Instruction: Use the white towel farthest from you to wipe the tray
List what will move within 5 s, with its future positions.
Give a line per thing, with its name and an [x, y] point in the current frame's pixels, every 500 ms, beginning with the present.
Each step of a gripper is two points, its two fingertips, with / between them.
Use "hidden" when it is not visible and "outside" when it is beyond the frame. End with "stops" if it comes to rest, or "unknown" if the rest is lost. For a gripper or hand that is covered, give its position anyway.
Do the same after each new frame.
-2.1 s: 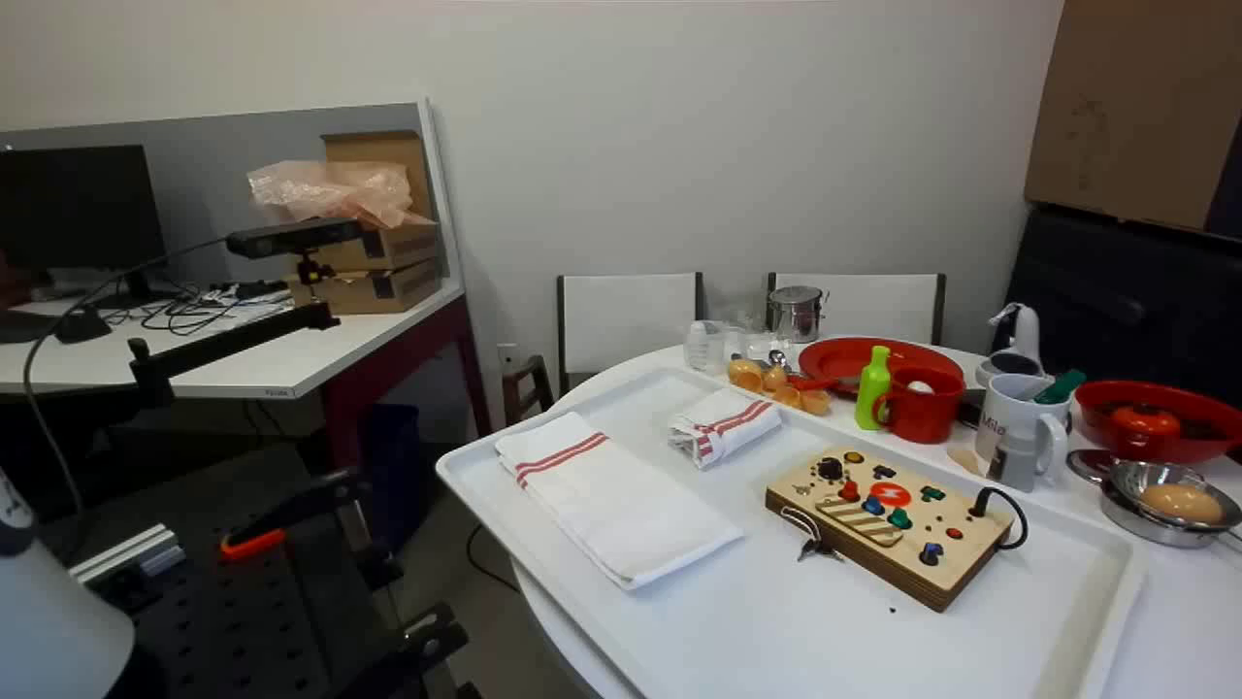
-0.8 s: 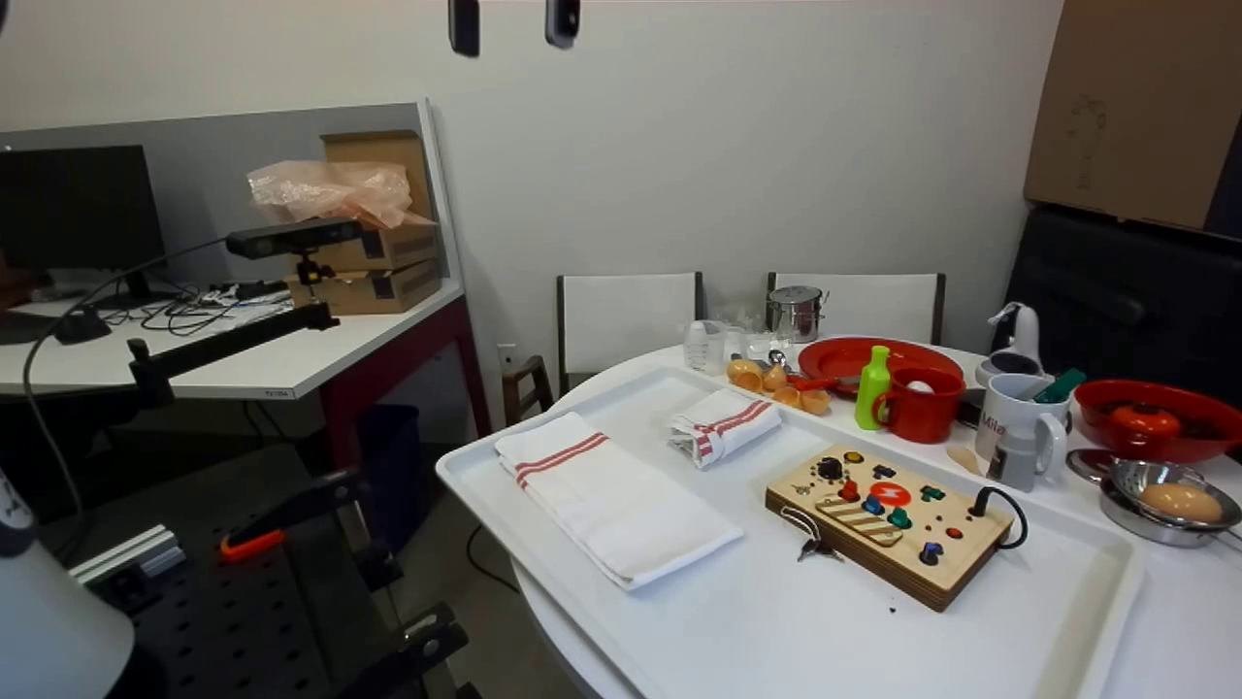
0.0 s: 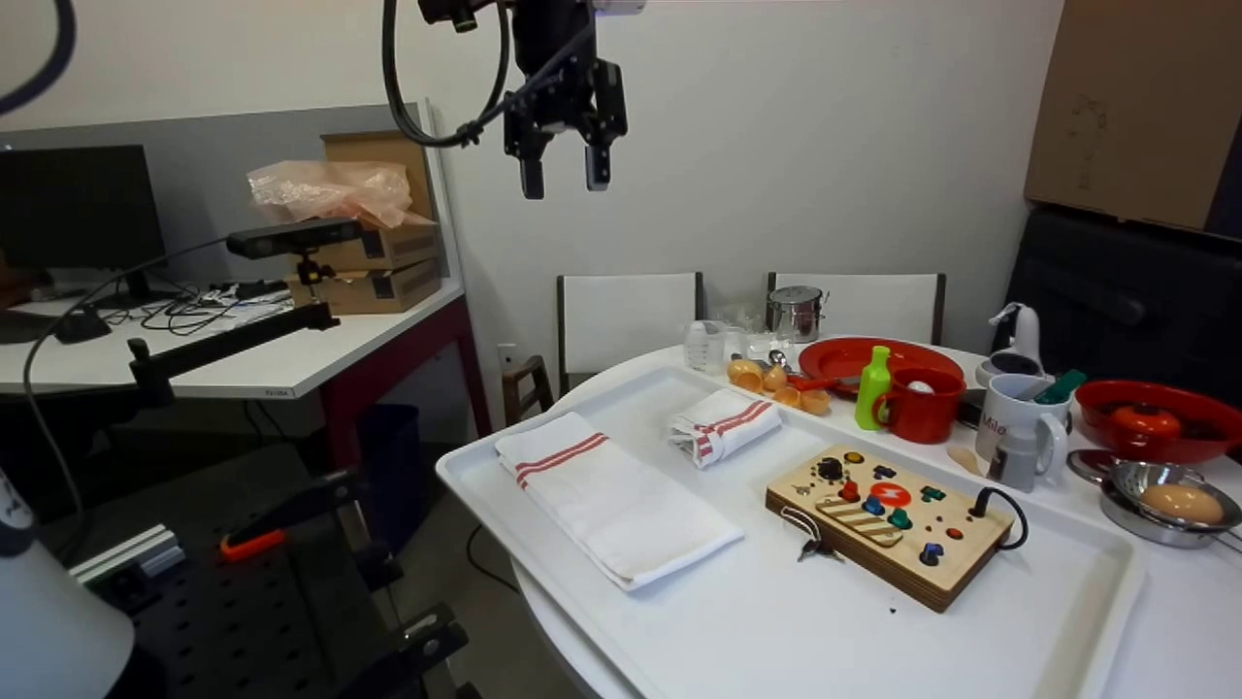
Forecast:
gripper: [600, 192]/[541, 201] [603, 208]/[544, 209] [642, 262]/[591, 255] [656, 279]/[610, 271] [664, 287]/[619, 279] [725, 329]/[681, 321] [742, 376]/[699, 364] [737, 405]/[694, 389] [744, 402]/[699, 387] [746, 409]/[698, 394] [749, 416]/[699, 403]

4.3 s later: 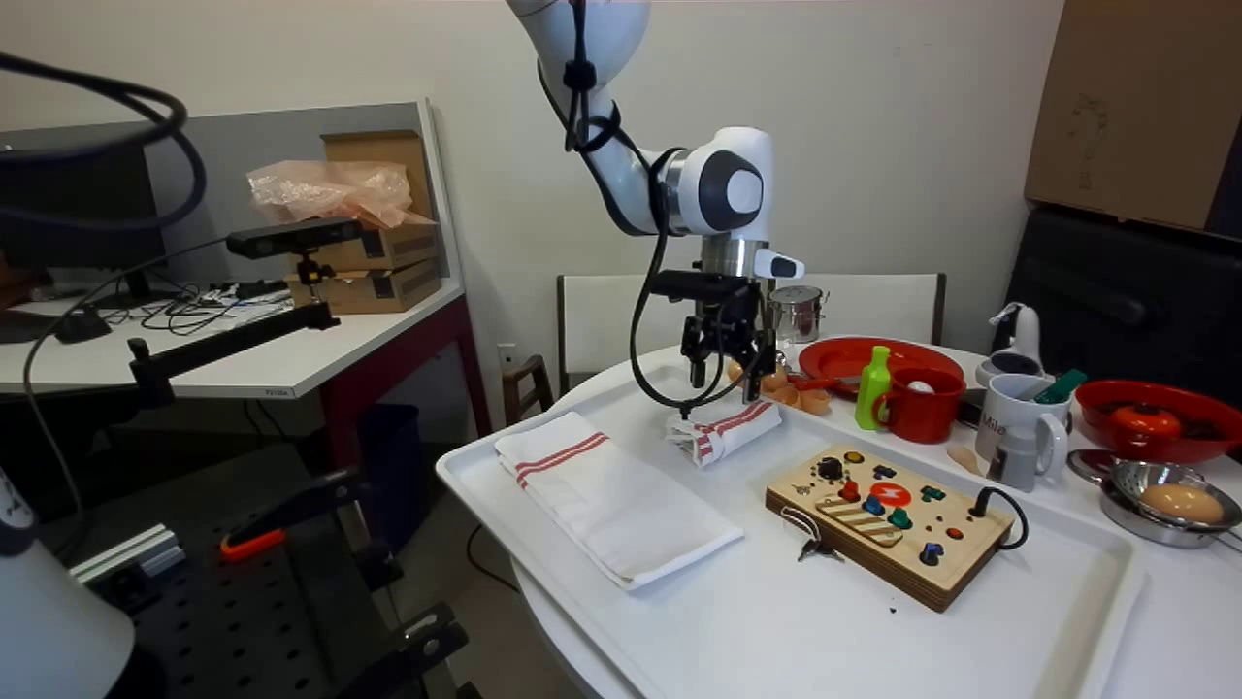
rolled white towel with red stripes: [724, 425] [725, 426] [725, 427] [726, 425] [726, 417] [720, 417] [691, 410] [658, 406] [666, 410] [708, 423] [746, 436]
gripper: [749, 403]/[701, 388] [748, 414]/[698, 400] [750, 422]/[699, 408] [745, 428]/[707, 417] [735, 421]/[723, 417] [730, 419]/[723, 417] [702, 409]/[695, 408] [667, 403]/[659, 401] [677, 408]/[670, 407] [718, 422]/[710, 420] [762, 440]/[754, 437]

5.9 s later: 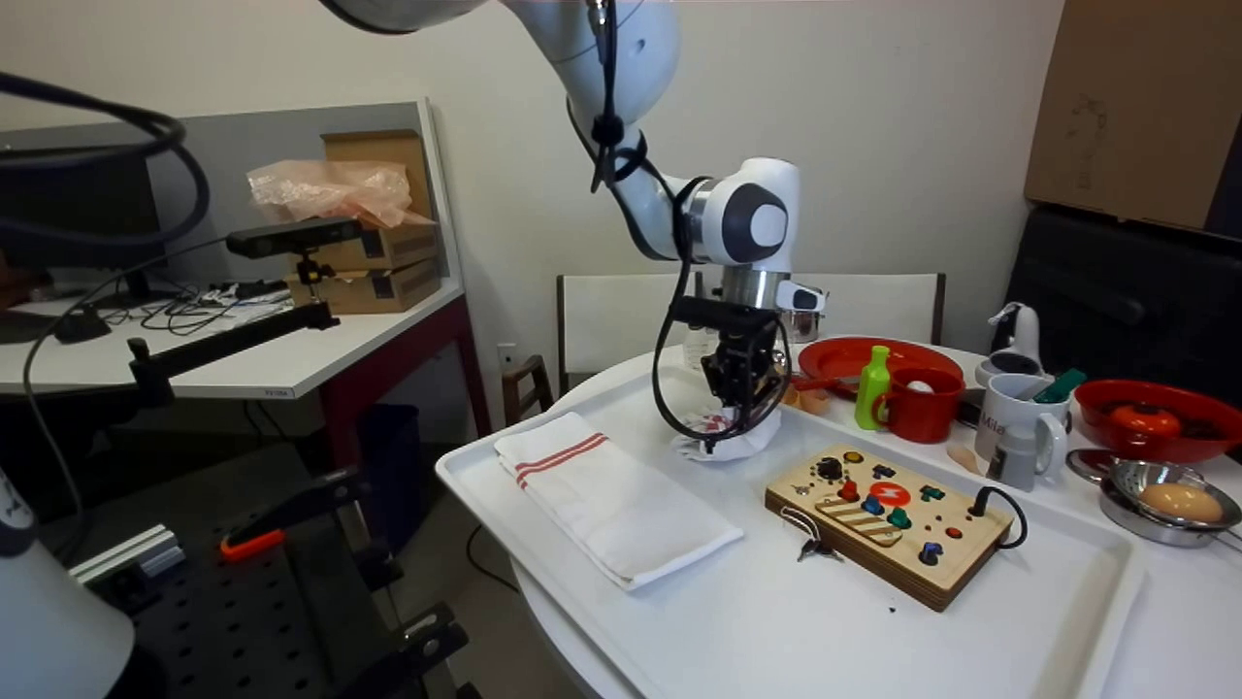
rolled white towel with red stripes: [730, 429] [679, 413] [650, 402] [658, 399] [707, 412] [740, 425] [758, 435] [755, 444] [728, 449] [691, 439] [662, 421]
gripper: [739, 433]/[731, 430] [689, 415]/[682, 412] [651, 402]/[646, 400] [662, 402]/[657, 400] [716, 417]/[711, 415] [754, 433]/[748, 430] [772, 443]/[765, 440] [766, 445]/[760, 442] [735, 454]/[729, 450] [698, 444]/[692, 441] [668, 419]/[662, 417]

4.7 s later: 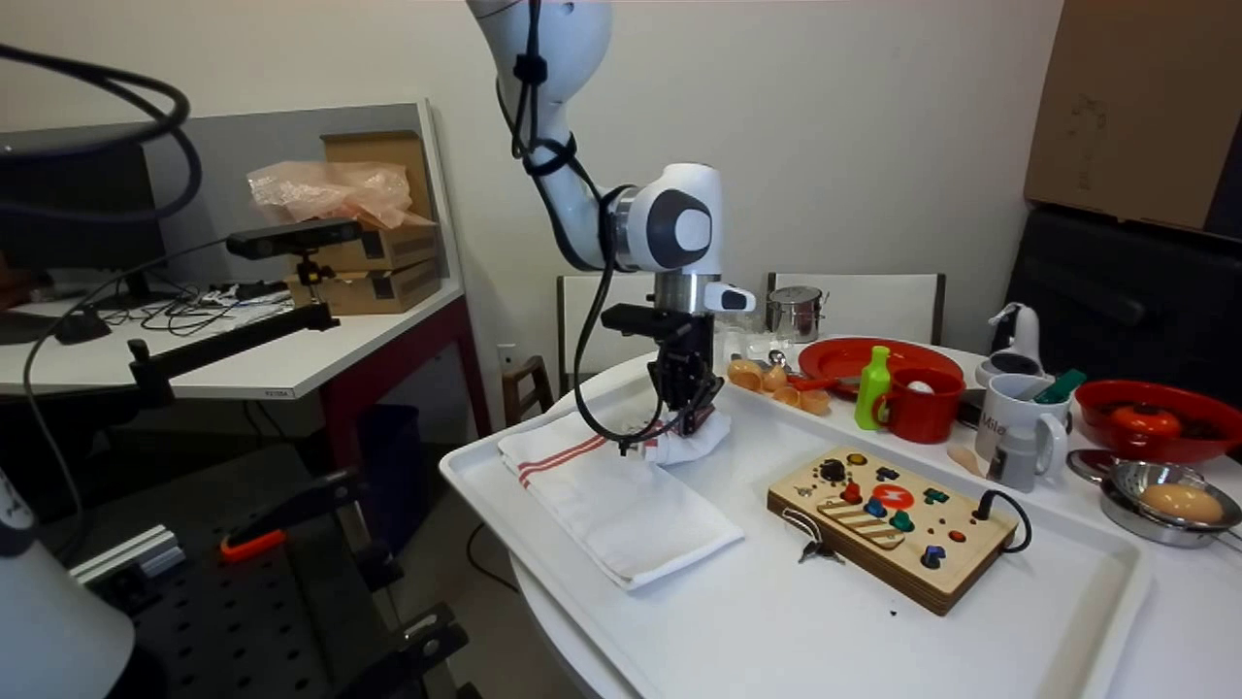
rolled white towel with red stripes: [677, 433] [654, 415] [647, 403] [651, 397] [663, 396] stops
gripper: [687, 436]/[680, 433] [662, 413]/[656, 411] [658, 401]/[652, 399] [661, 397]/[655, 395] [673, 396]/[668, 394] [681, 396]/[666, 392] [694, 394]/[660, 385] [716, 357]/[678, 349] [738, 321]/[698, 313] [748, 338]/[703, 328] [754, 341]/[705, 329]

